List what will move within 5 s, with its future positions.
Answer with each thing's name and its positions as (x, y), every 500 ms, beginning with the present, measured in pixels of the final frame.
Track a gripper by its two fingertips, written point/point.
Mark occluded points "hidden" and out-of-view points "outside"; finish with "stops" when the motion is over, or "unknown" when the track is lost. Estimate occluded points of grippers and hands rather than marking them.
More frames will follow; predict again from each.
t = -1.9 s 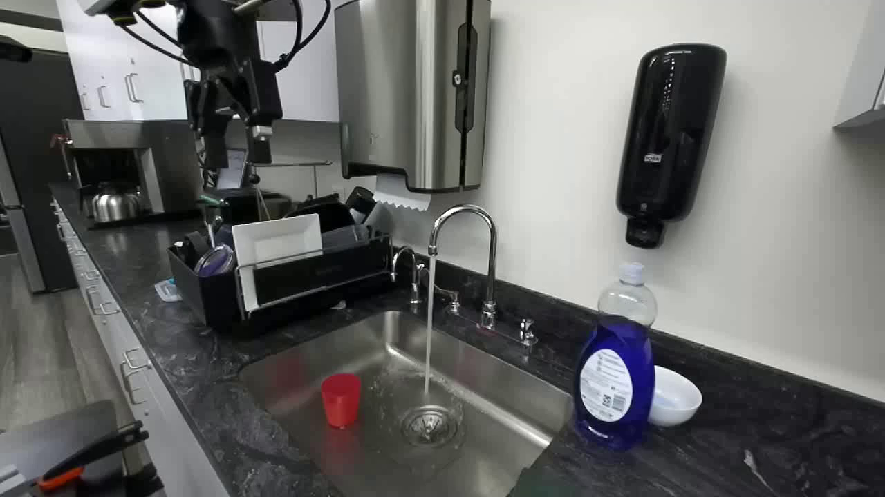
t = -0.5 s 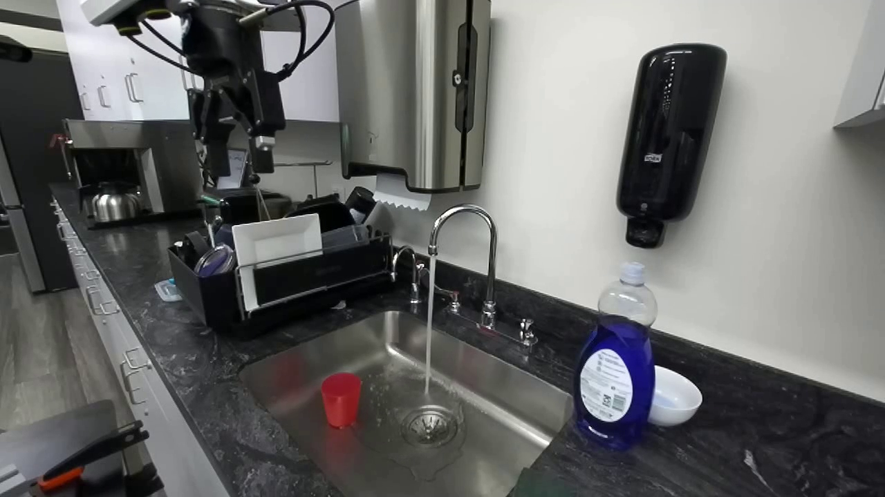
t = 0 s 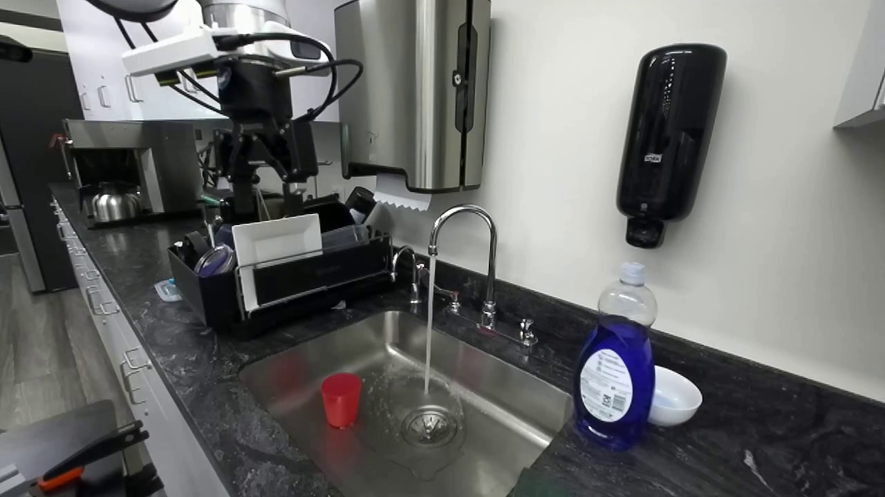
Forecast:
gripper: (300, 214)/(251, 212) (348, 263)/(294, 257) (404, 283)/(352, 278) (441, 286)/(390, 281) (441, 286)/(390, 281) (446, 286)/(394, 283) (458, 300)/(404, 297) (483, 319)/(431, 316) (496, 314)/(448, 313) (503, 317)/(456, 315) (506, 320)/(459, 318)

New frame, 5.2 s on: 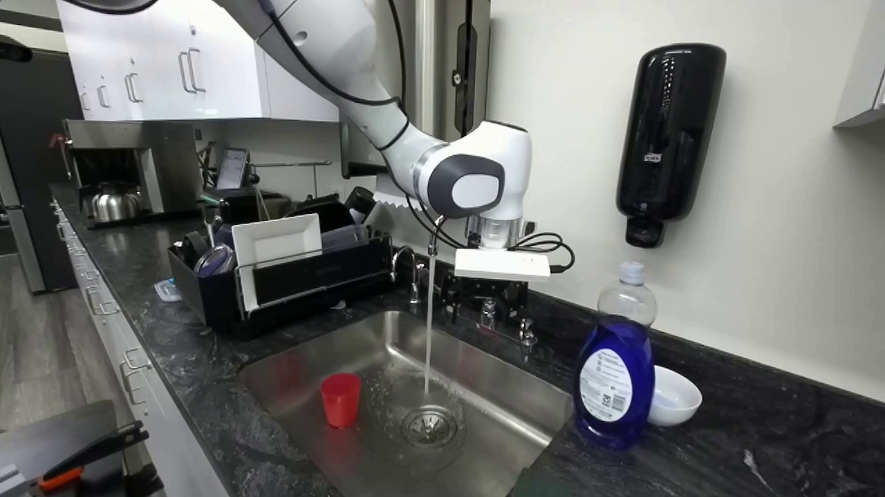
gripper: (505, 323)/(459, 321) (515, 323)/(469, 323) (520, 324)/(475, 325) (522, 327)/(476, 329) (523, 327)/(477, 330) (522, 328)/(477, 331) (531, 330)/(486, 335) (534, 329)/(489, 335) (538, 328)/(493, 335) stops

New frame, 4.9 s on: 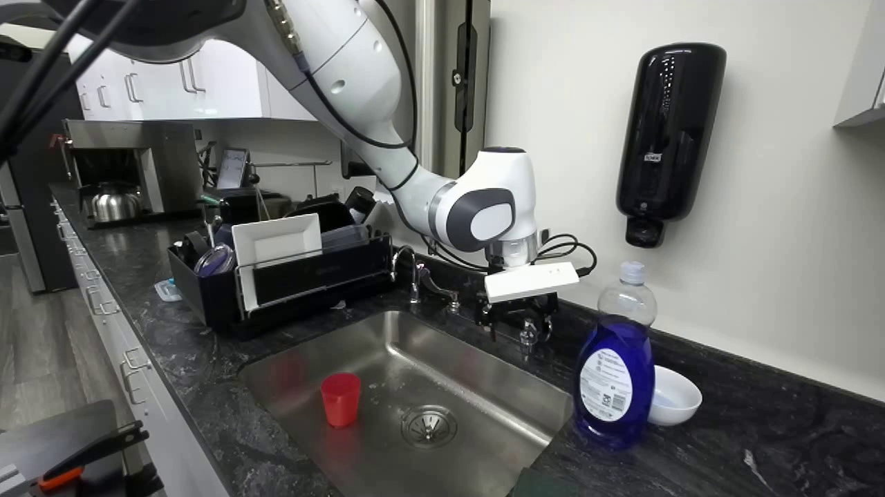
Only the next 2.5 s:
gripper: (541, 328)/(497, 337) (543, 328)/(499, 336) (542, 319)/(495, 325) (519, 320)/(470, 321) (502, 320)/(452, 319) (490, 312)/(439, 314)

